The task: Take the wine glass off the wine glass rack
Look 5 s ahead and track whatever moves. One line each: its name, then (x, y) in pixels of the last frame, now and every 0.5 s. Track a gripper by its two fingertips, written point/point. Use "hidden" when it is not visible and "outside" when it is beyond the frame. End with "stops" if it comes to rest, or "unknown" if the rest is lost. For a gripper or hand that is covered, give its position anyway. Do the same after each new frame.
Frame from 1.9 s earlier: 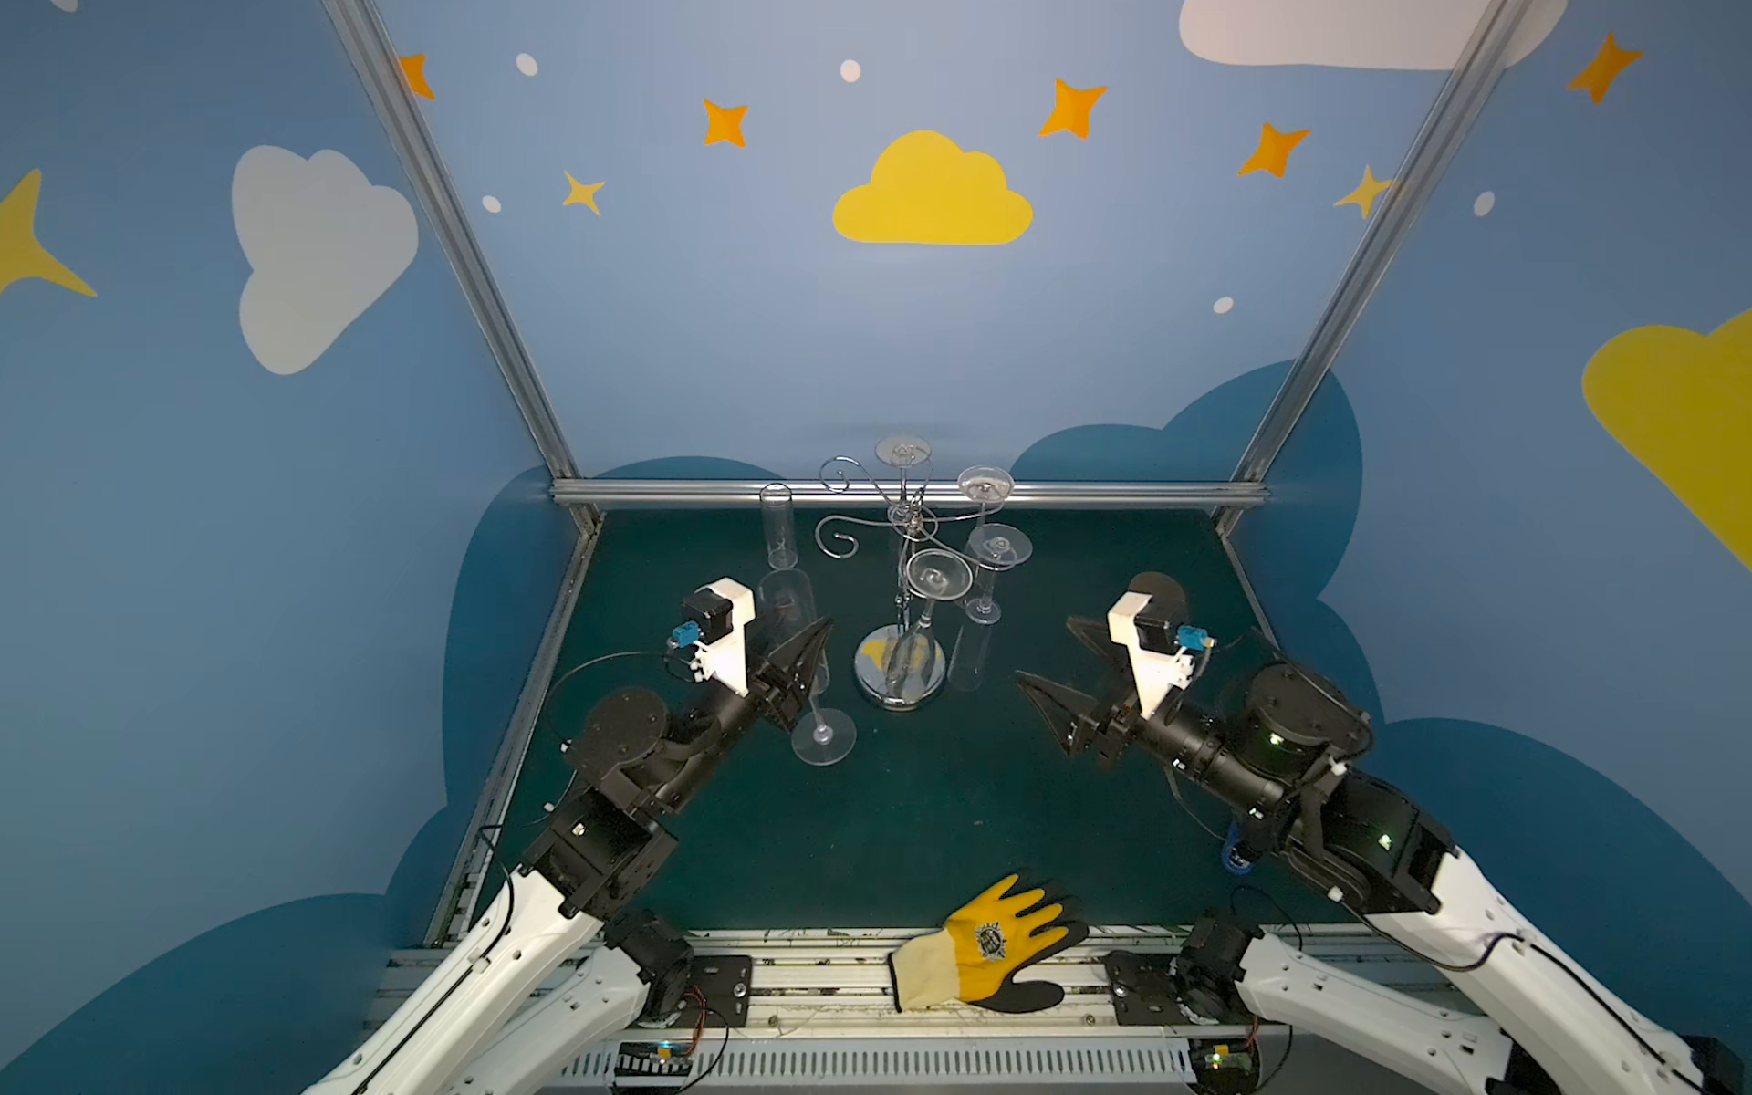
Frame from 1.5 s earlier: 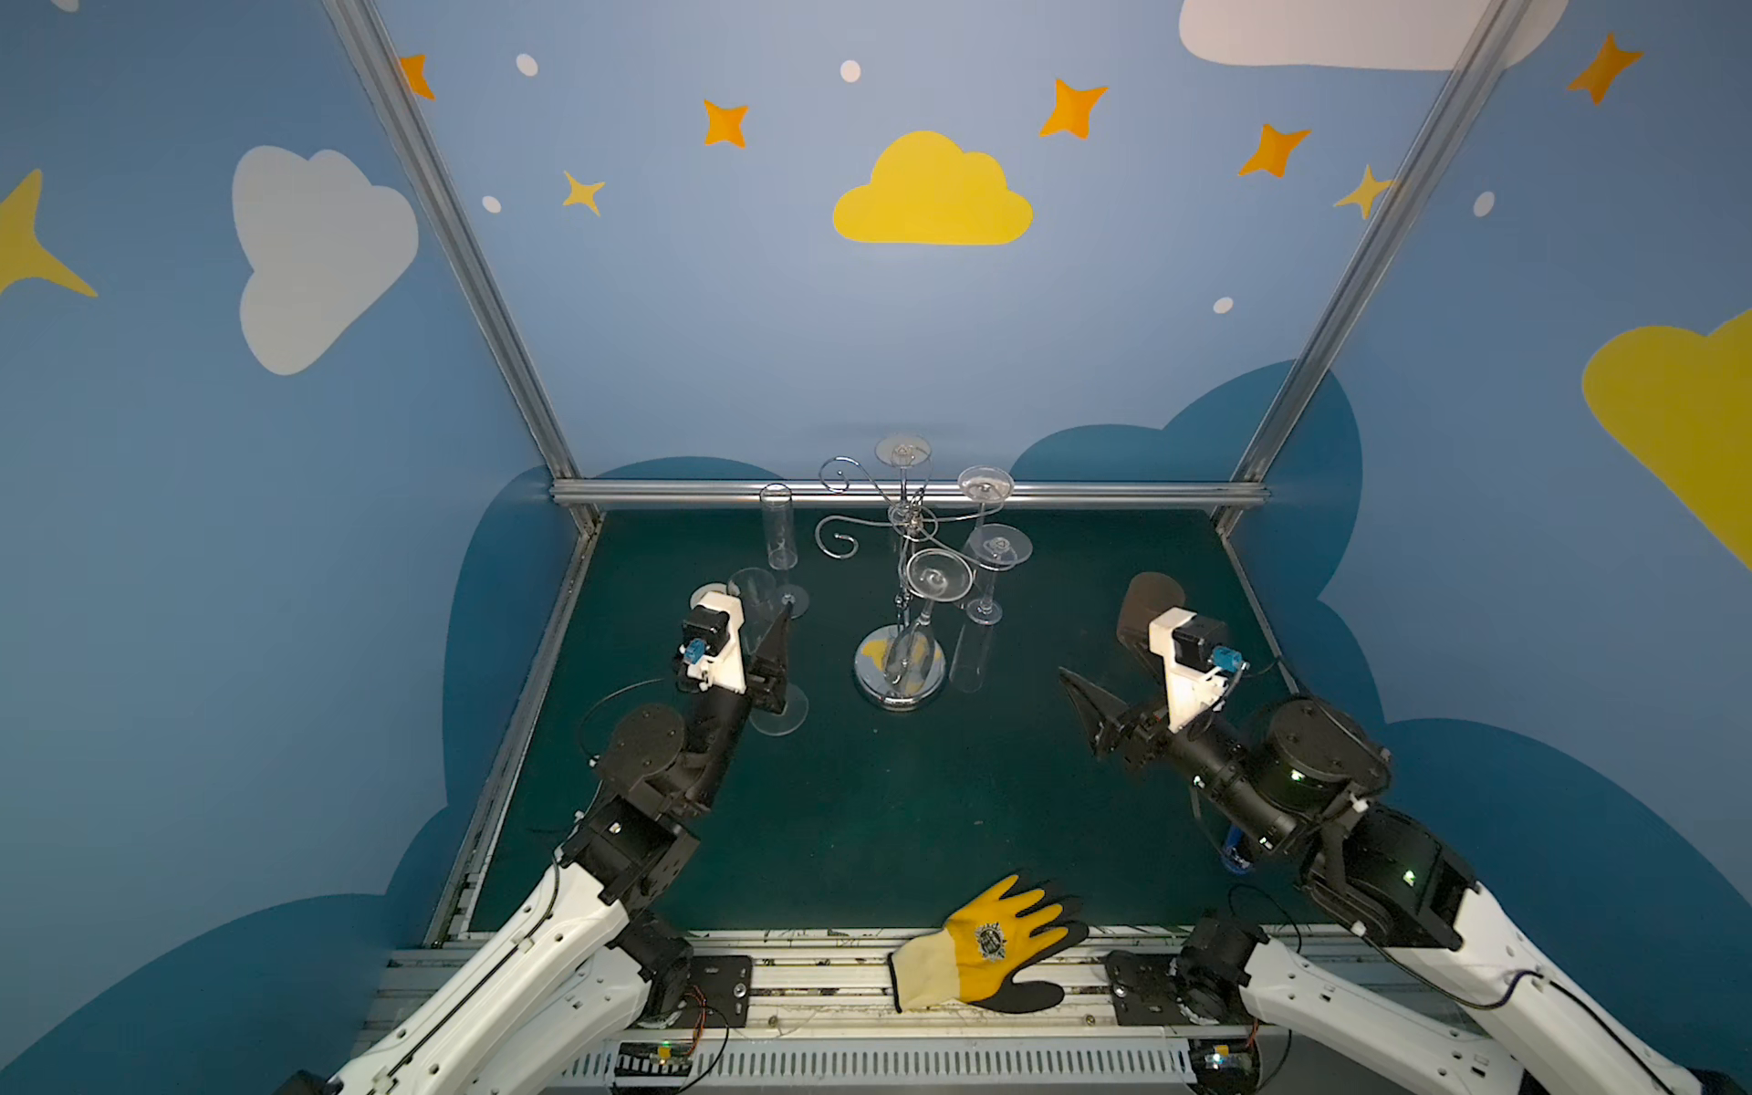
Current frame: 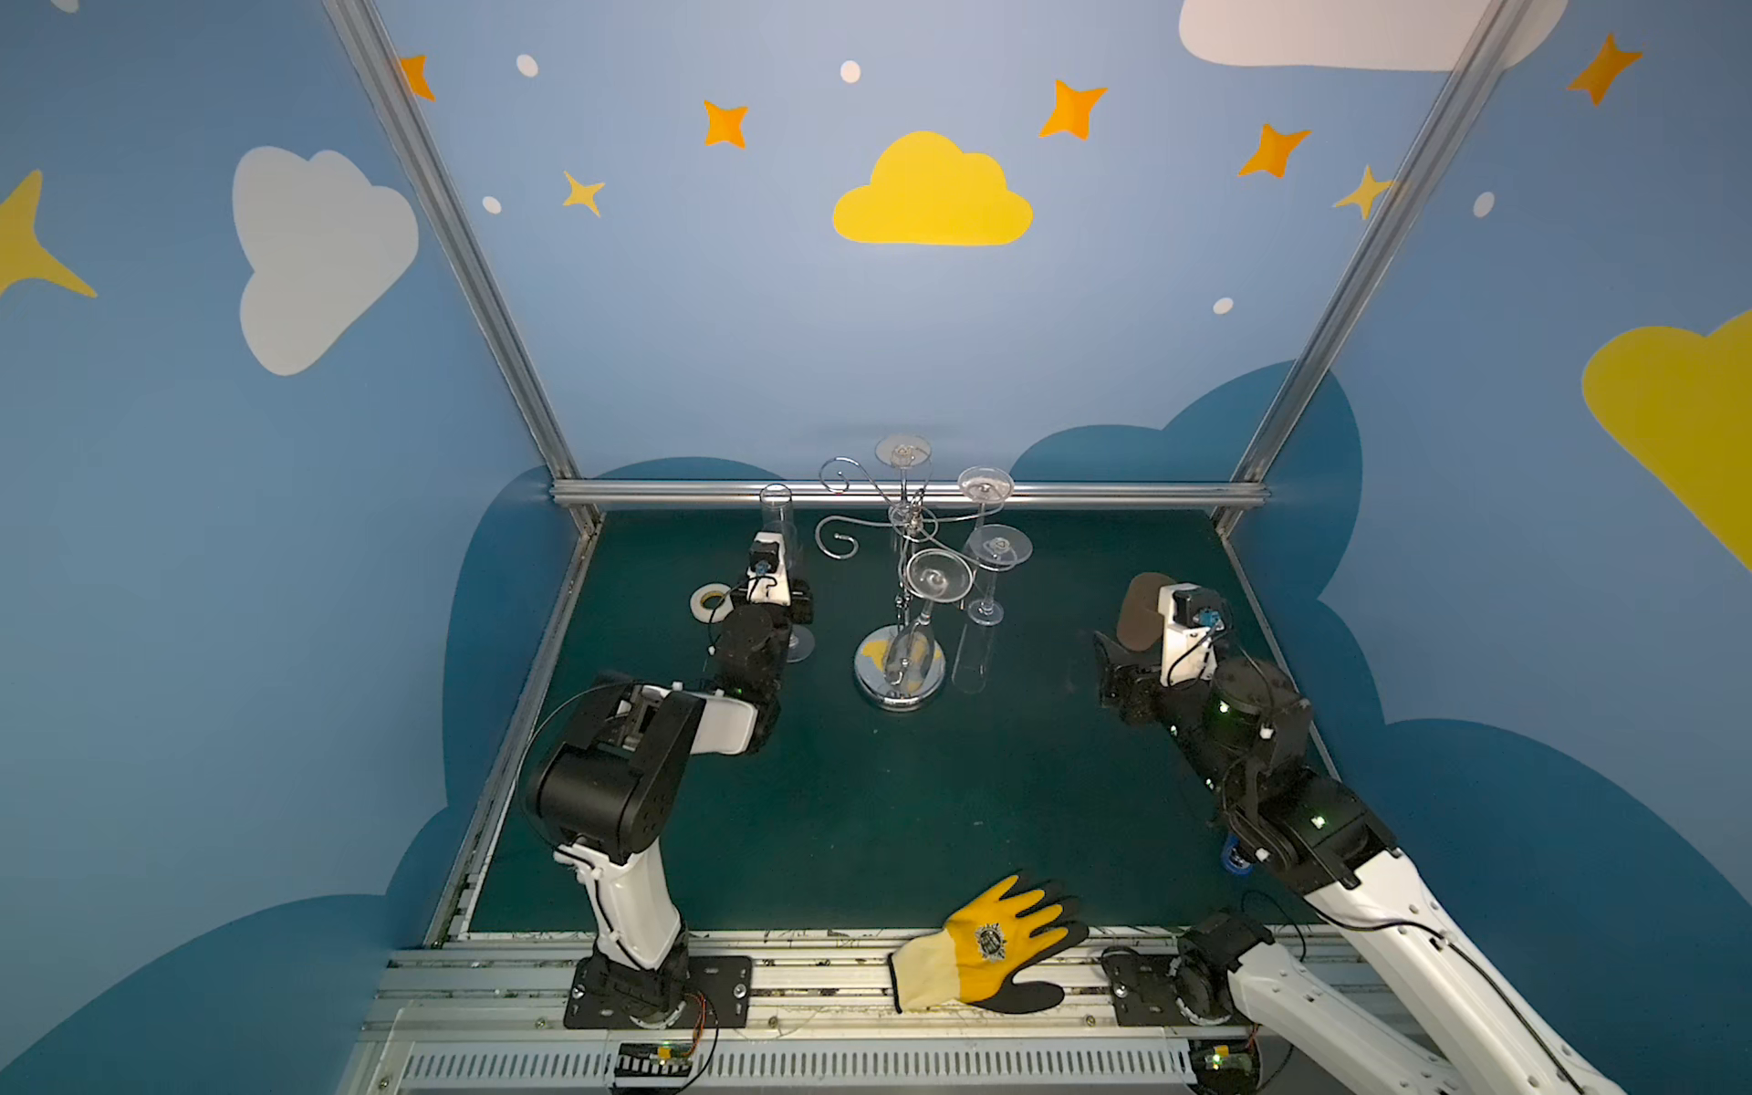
left gripper: (766, 580)/(807, 580) (764, 585)/(813, 587) (749, 592)/(821, 595) (723, 597)/(813, 600) (699, 622)/(778, 619) (698, 650)/(769, 645) (712, 666)/(779, 660) stops
right gripper: (1095, 632)/(1161, 621) (1094, 632)/(1161, 621) (1092, 632)/(1161, 621) (1098, 632)/(1166, 621) (1065, 597)/(1094, 625) (1017, 578)/(1029, 609) (974, 577)/(982, 597) (957, 574)/(961, 590) stops

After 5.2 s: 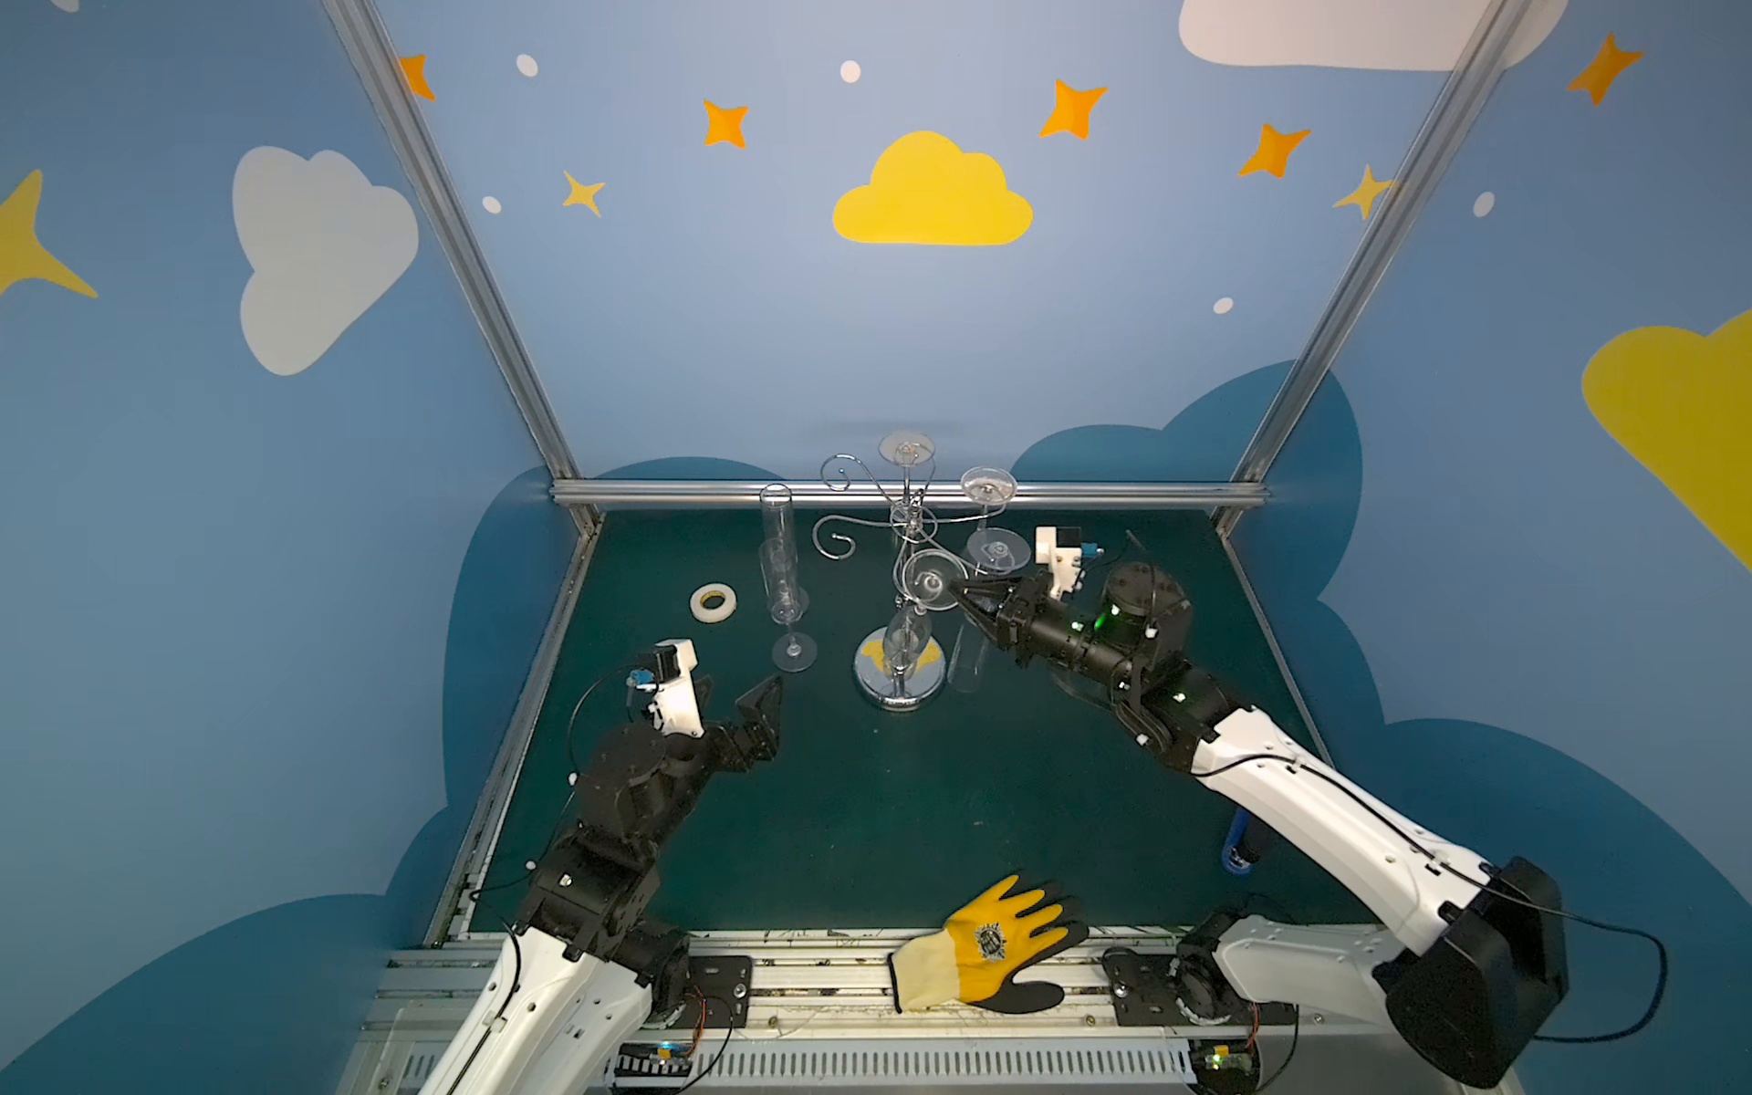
clear tulip-shaped champagne flute: (914, 624) (916, 622) (915, 621) (914, 617) (903, 616) (909, 616) (925, 614) (942, 610) (1012, 661) (1169, 660) (1098, 542)
left gripper: (712, 679)/(780, 673) (706, 683)/(774, 677) (702, 686)/(770, 681) (699, 689)/(765, 684) (698, 690)/(764, 684) (698, 692)/(764, 687) (698, 693)/(764, 688) (698, 693)/(764, 690) (696, 693)/(762, 688) (693, 682)/(761, 676) (758, 619)/(821, 635)
right gripper: (953, 580)/(955, 589) (953, 574)/(955, 583) (951, 572)/(954, 580) (950, 562)/(953, 570) (937, 552)/(940, 560) (940, 550)/(943, 558) (954, 551)/(957, 560) (969, 553)/(972, 561) (1041, 614)/(1044, 622) (1142, 627)/(1142, 635) (1070, 602)/(1076, 600)

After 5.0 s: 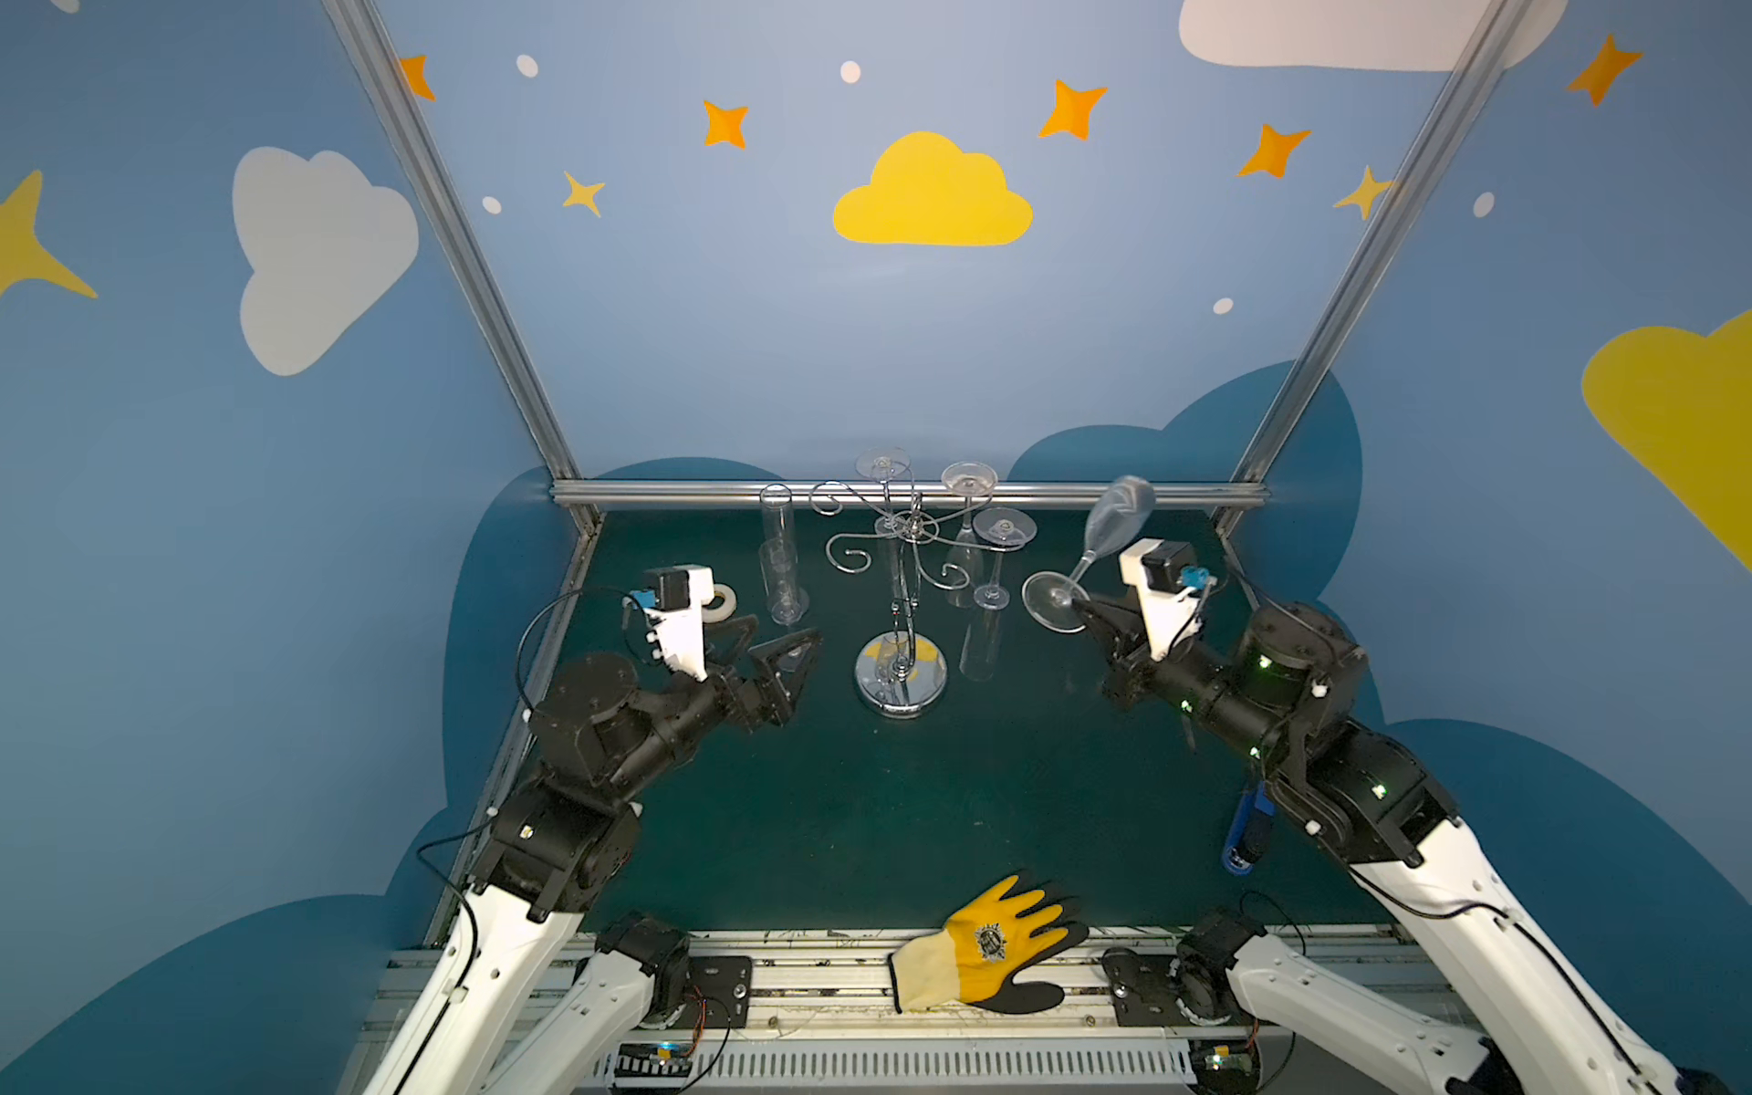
clear tulip-shaped champagne flute: (1098, 542) (975, 542) (922, 538) (901, 550) (895, 556) (891, 564) (904, 597) (922, 598) (946, 609) (962, 620) (979, 630)
left gripper: (758, 619)/(821, 635) (860, 616)/(901, 646) (920, 639)/(928, 665) (919, 639)/(926, 656) (916, 635)/(922, 646) (909, 638)/(914, 649) (903, 646)/(914, 657) (910, 644)/(921, 655) (914, 647)/(932, 662) (901, 649)/(937, 673) (887, 651)/(941, 685)
right gripper: (1070, 602)/(1076, 600) (985, 668)/(988, 662) (938, 682)/(940, 675) (920, 692)/(923, 687) (915, 700)/(921, 689) (931, 716)/(985, 629) (972, 581)/(1044, 513) (912, 607)/(972, 553) (904, 608)/(973, 566) (925, 614)/(996, 579) (946, 620)/(1019, 592)

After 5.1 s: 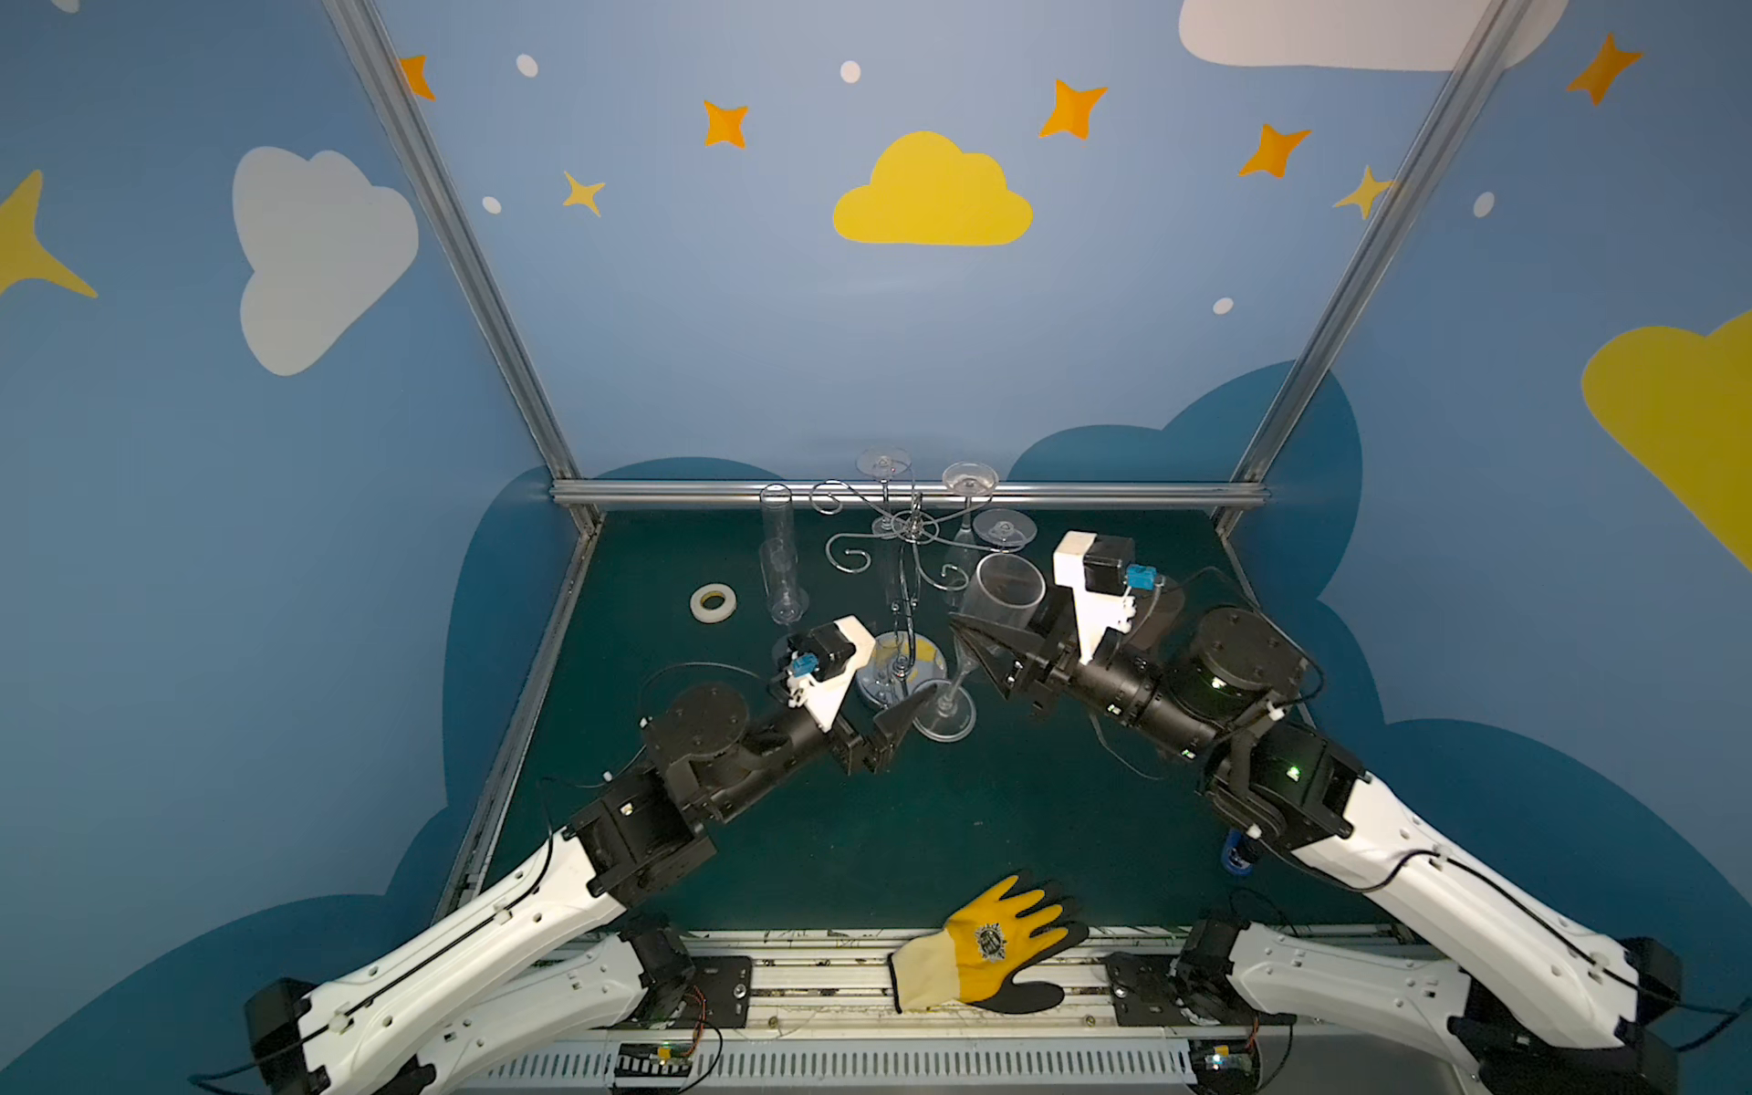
clear tulip-shaped champagne flute: (983, 632) (1046, 656) (1073, 672) (1067, 646) (1053, 597) (1049, 569) (1043, 551) stops
left gripper: (884, 652)/(942, 687) (828, 673)/(899, 698) (798, 670)/(876, 682) (777, 646)/(856, 653) (752, 608)/(827, 607) (745, 580)/(817, 579) (742, 564)/(810, 561) (741, 565)/(809, 562) (731, 575)/(800, 571) (709, 606)/(779, 598) (703, 643)/(776, 640)
right gripper: (950, 621)/(1024, 594) (1008, 637)/(1077, 619) (1039, 647)/(1100, 637) (1040, 615)/(1093, 610) (1027, 565)/(1076, 560) (1030, 544)/(1074, 540) (1032, 533)/(1073, 529) (1028, 541)/(1075, 534) (1028, 543)/(1088, 533) (1054, 520)/(1115, 518) (1101, 517)/(1146, 535)

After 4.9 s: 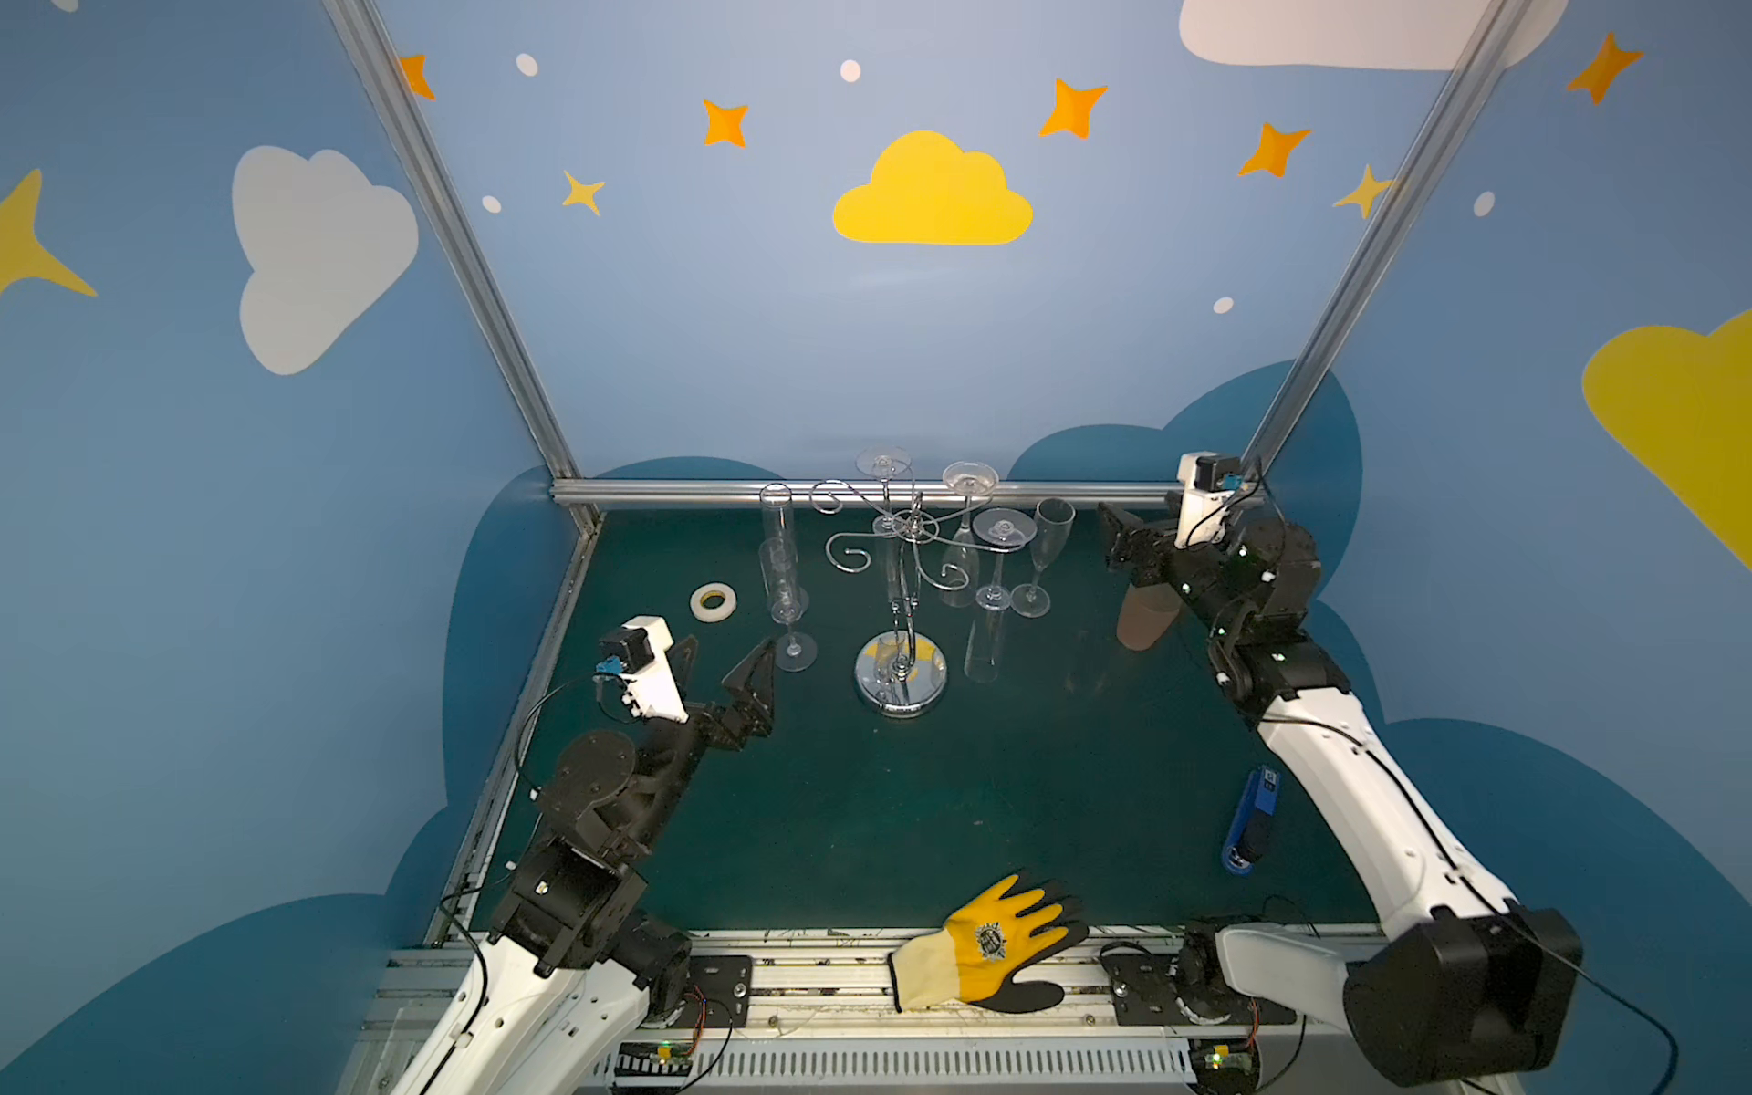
left gripper: (698, 641)/(772, 638) (723, 652)/(793, 647) (738, 664)/(804, 657) (750, 676)/(813, 668) (753, 679)/(813, 670) (752, 680)/(813, 672) (749, 685)/(810, 677) (745, 689)/(808, 681) stops
right gripper: (1100, 506)/(1150, 520) (1103, 559)/(1132, 593) (1075, 540)/(1095, 575) (1040, 504)/(1054, 534) (1009, 504)/(1020, 534) (1002, 504)/(1010, 523) (1002, 504)/(1007, 515) stops

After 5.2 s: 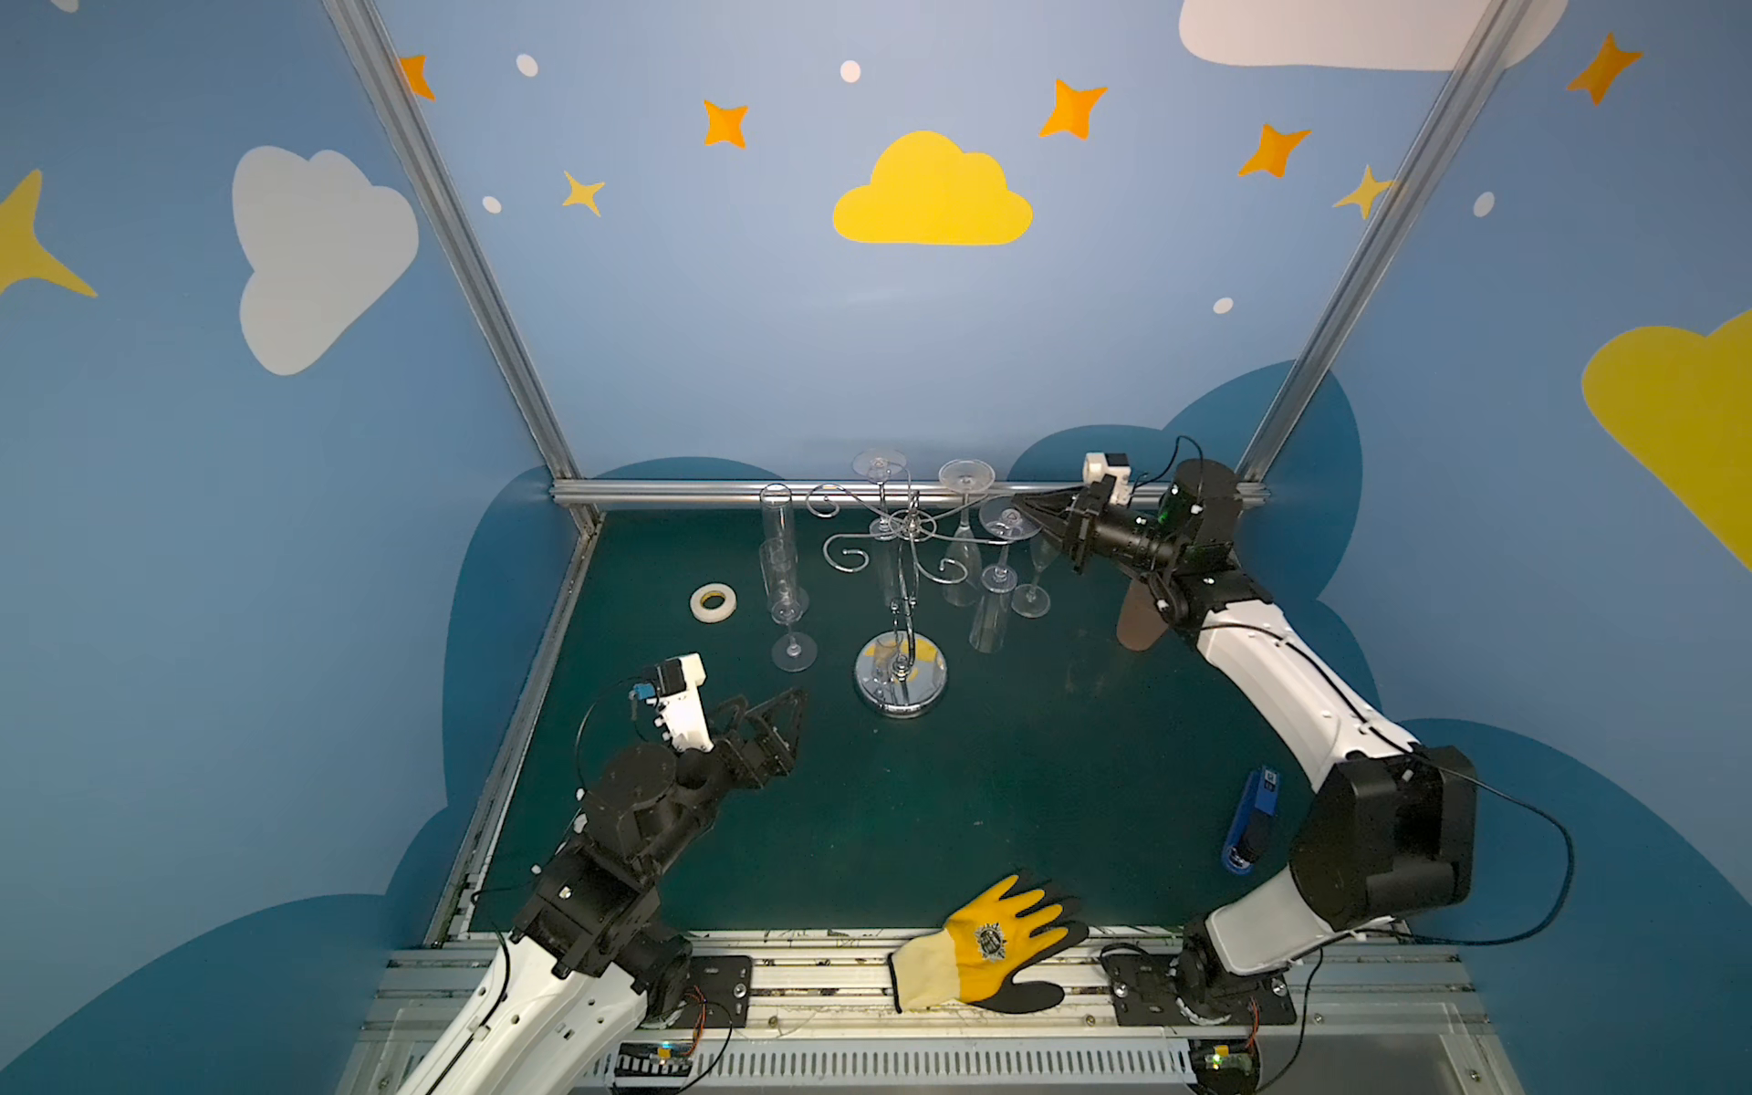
clear straight-sided champagne flute: (996, 583) (991, 583) (978, 586) (957, 574) (973, 562) (1034, 550) (1091, 526) (1053, 531) (966, 573) (936, 586) (936, 586)
left gripper: (736, 695)/(799, 687) (734, 699)/(797, 691) (729, 705)/(792, 696) (717, 710)/(781, 702) (707, 713)/(773, 706) (707, 711)/(773, 703) (730, 683)/(794, 683) (795, 646)/(854, 663) (878, 652)/(919, 680) (925, 671)/(943, 696) (942, 676)/(950, 693)
right gripper: (1010, 495)/(1013, 501) (1010, 495)/(1013, 501) (996, 495)/(999, 502) (972, 482)/(975, 489) (988, 472)/(991, 478) (1042, 469)/(1044, 475) (1073, 509)/(1074, 511) (1010, 631)/(1011, 624) (935, 725)/(936, 719) (914, 741)/(917, 733) (909, 739)/(912, 731)

